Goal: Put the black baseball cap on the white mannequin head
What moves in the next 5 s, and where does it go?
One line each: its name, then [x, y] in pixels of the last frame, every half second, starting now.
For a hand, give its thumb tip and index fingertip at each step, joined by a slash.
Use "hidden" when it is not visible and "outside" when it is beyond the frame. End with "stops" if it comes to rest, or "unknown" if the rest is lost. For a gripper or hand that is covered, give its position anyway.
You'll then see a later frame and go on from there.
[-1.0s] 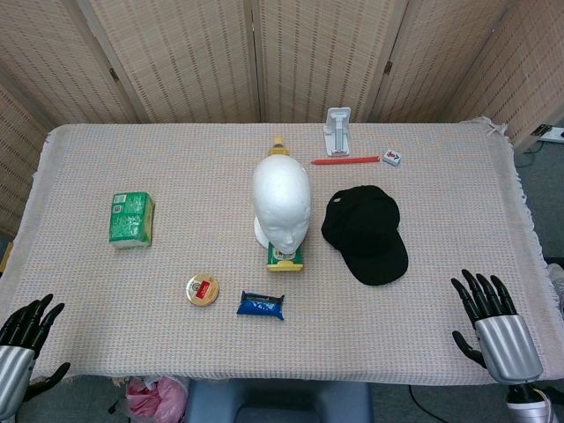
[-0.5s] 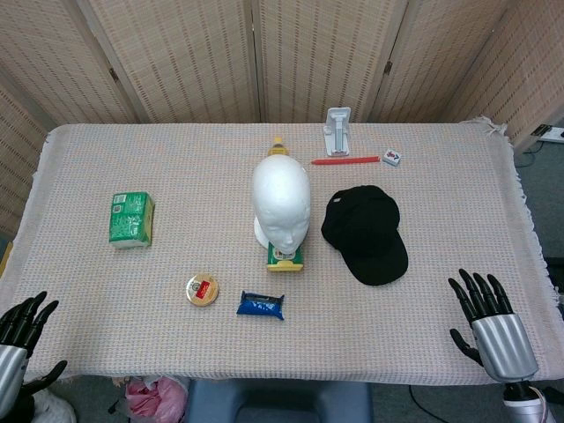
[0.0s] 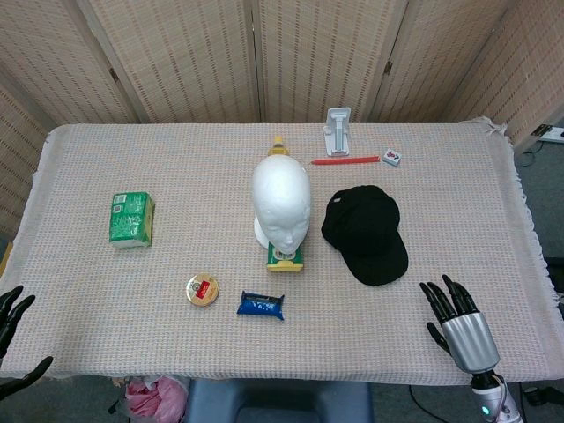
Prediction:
black baseball cap: [365, 233] [365, 233] [365, 233] [365, 233] [364, 232] [361, 224] [368, 205] [366, 183] [332, 174] [290, 181] [285, 194]
left robot hand: [51, 359]/[34, 297] [33, 361]/[6, 299] [28, 366]/[1, 302] [24, 367]/[0, 305] [18, 366]/[0, 308] [12, 368]/[0, 310] [5, 374]/[0, 316] [6, 375]/[0, 317] [8, 375]/[0, 317] outside outside
right robot hand: [429, 324]/[421, 284] [402, 305]/[398, 271] [393, 294]/[392, 263] [386, 284]/[385, 257] [387, 277]/[385, 253] [385, 266]/[384, 250] [394, 250]/[391, 237] [392, 237]/[386, 224] [359, 234]/[350, 220] [313, 241]/[300, 229] [307, 254]/[295, 242]

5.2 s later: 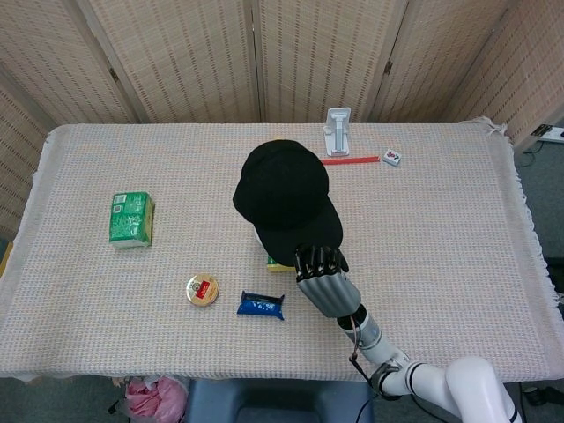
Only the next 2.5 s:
black baseball cap: [287, 199] [291, 200] [286, 207] [282, 209] stops
left robot hand: outside outside outside [3, 383]/[0, 323] [13, 375]/[0, 314] [41, 364]/[27, 304]
right robot hand: [309, 260]/[298, 248] [313, 259]/[301, 246] [311, 265]/[295, 238] [345, 283]/[330, 245] [411, 297]/[405, 248] [454, 324]/[453, 270]

